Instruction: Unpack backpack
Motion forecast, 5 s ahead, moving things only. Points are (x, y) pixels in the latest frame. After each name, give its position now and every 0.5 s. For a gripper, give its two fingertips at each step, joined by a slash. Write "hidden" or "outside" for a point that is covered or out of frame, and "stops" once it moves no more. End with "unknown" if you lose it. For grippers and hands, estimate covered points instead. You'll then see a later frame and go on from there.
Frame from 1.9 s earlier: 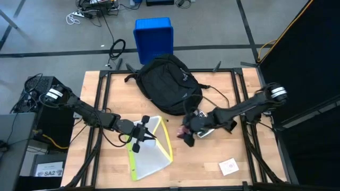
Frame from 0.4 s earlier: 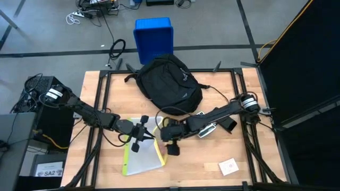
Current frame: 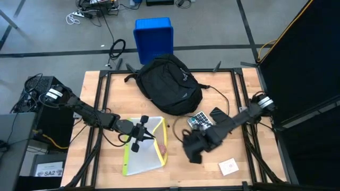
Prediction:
pale pink sticky note pad: (228, 167) hidden hidden hidden hidden (179, 150) (168, 143) (160, 144) stops
robot's right gripper: (189, 149)/(190, 139) (225, 166)/(226, 155) (227, 176)/(227, 162) (228, 175)/(225, 160) (219, 163)/(218, 153) (185, 155)/(184, 144) (163, 147)/(162, 137) (157, 152)/(156, 142) (153, 151)/(153, 141) (151, 148)/(151, 139) (151, 146)/(151, 135)

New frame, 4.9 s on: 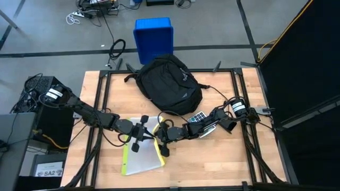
robot's right gripper: (151, 146)/(151, 136) (152, 150)/(151, 139) (158, 150)/(157, 138) (176, 149)/(176, 140) (170, 146)/(170, 146) (162, 143)/(162, 143) (166, 142)/(166, 142) (160, 143)/(160, 143) (162, 139)/(162, 139) (167, 143)/(167, 143) (160, 146)/(160, 146)

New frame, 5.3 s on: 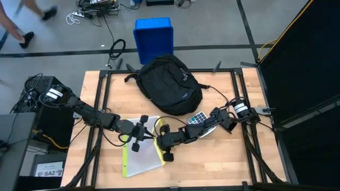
mesh zipper pouch with yellow trim: (143, 146) (144, 146) (144, 146) (144, 146) (144, 146) (144, 146) (145, 146) (147, 146) (147, 146) (145, 143) (144, 139)
small round pink object: (149, 150) (149, 150) (149, 150) (149, 150) (149, 150) (149, 150) (150, 150) (150, 151) (149, 151) (144, 150) (140, 147)
silver calculator: (201, 125) (201, 125) (201, 125) (201, 125) (201, 125) (199, 126) (189, 134) (174, 143) (164, 145) (155, 142) (152, 137)
robot's right gripper: (156, 147)/(156, 147) (167, 135)/(167, 135) (192, 137)/(192, 137) (203, 143)/(202, 136) (206, 136)/(206, 128) (205, 131)/(205, 131) (194, 140)/(194, 140) (182, 151)/(182, 151) (168, 150)/(168, 150) (156, 152)/(156, 152) (155, 141)/(154, 141)

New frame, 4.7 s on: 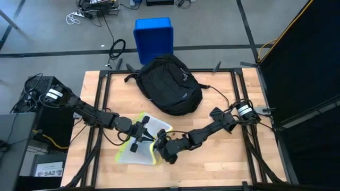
robot's right gripper: (155, 147)/(155, 147) (154, 139)/(154, 139) (156, 143)/(154, 138) (160, 149)/(159, 142) (176, 142)/(177, 135) (210, 127)/(212, 123) (219, 125)/(222, 120) (216, 124)/(220, 117) (218, 126)/(221, 121) (220, 125)/(220, 125) (200, 133)/(201, 132)

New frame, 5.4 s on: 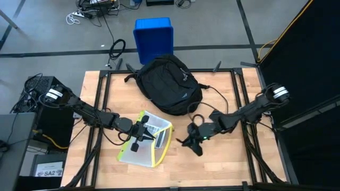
thin dark pen: (184, 143) (169, 149) (163, 147) hidden hidden hidden hidden hidden hidden hidden hidden
robot's left gripper: (156, 139)/(156, 139) (155, 139)/(155, 139) (155, 139)/(155, 139) (156, 139)/(156, 139) (156, 139)/(156, 139) (156, 139)/(156, 139) (156, 139)/(156, 139) (156, 139)/(156, 139) (156, 139)/(156, 139) (156, 136)/(156, 138) (158, 126)/(157, 134)
robot's right gripper: (182, 145)/(182, 144) (169, 151)/(169, 150) (166, 145)/(166, 145) (161, 143)/(161, 143) (156, 142)/(156, 142) (155, 141)/(154, 140) (157, 140)/(155, 138) (169, 141)/(168, 137) (176, 132)/(175, 130) (174, 134)/(174, 133) (179, 129)/(180, 126)

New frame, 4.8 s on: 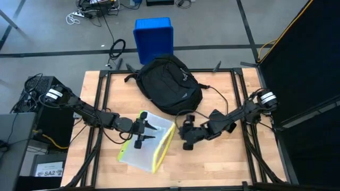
robot's right gripper: (178, 132)/(178, 129) (180, 127)/(181, 122) (180, 133)/(180, 127) (177, 138)/(177, 134) (171, 132)/(171, 128) (174, 128)/(175, 125) (172, 124)/(173, 121) (172, 125)/(173, 123) (172, 125)/(173, 123) (170, 130)/(171, 128) (173, 124)/(174, 122)

